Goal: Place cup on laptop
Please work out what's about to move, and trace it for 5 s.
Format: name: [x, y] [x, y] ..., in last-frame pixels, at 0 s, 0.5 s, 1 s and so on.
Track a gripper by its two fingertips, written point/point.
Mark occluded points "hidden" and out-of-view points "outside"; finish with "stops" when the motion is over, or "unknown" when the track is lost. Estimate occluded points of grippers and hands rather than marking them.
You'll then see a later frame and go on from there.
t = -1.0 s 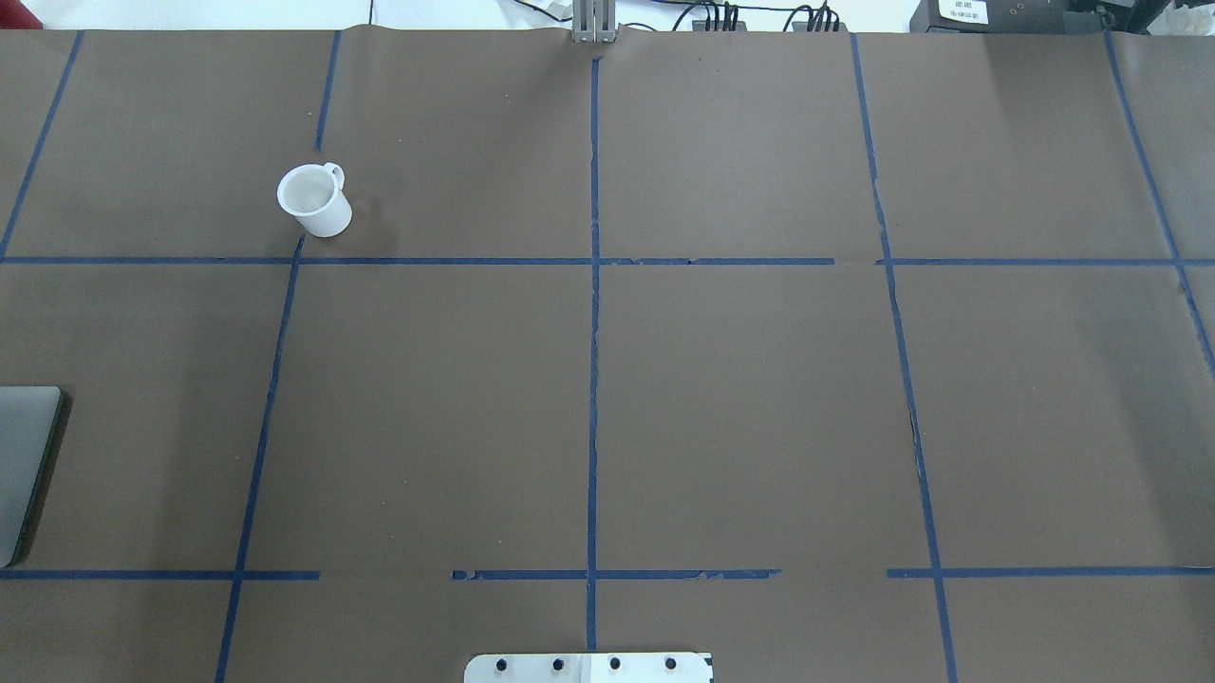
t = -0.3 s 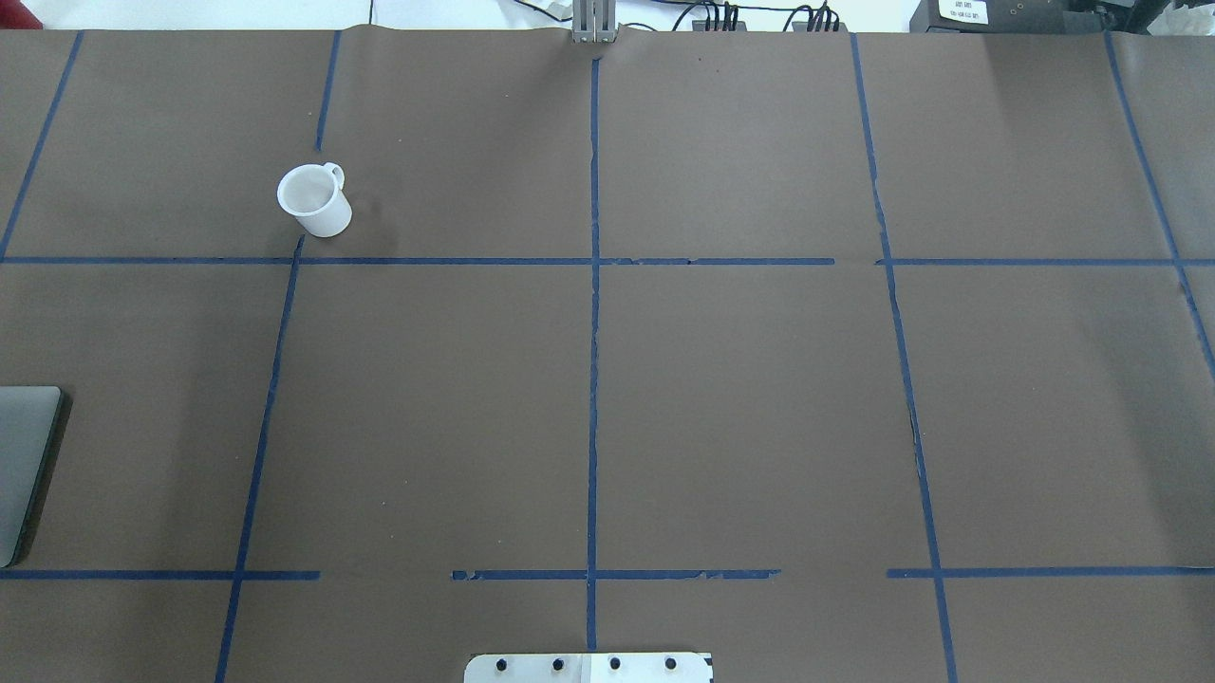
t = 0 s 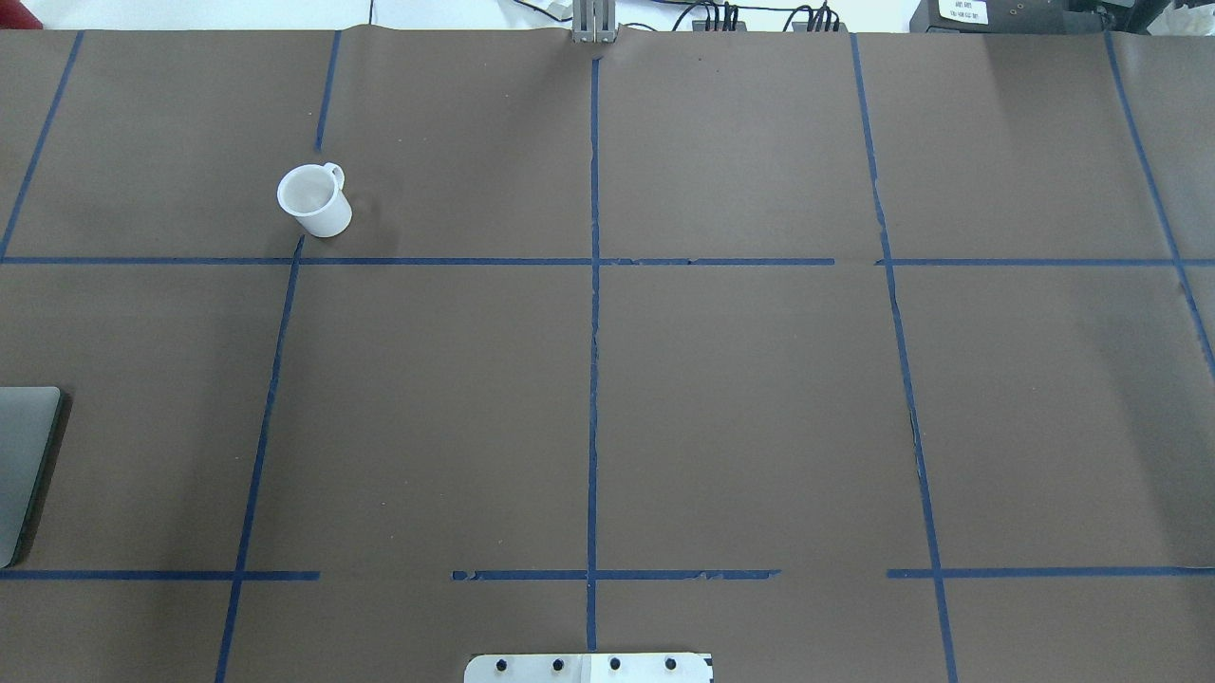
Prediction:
robot's left gripper: outside outside [86, 120]/[148, 137] [240, 118]/[301, 125] [296, 153]/[356, 161] [312, 183]/[361, 190] [341, 192]/[352, 193] [307, 146]/[318, 146] [149, 151]/[161, 153] outside outside

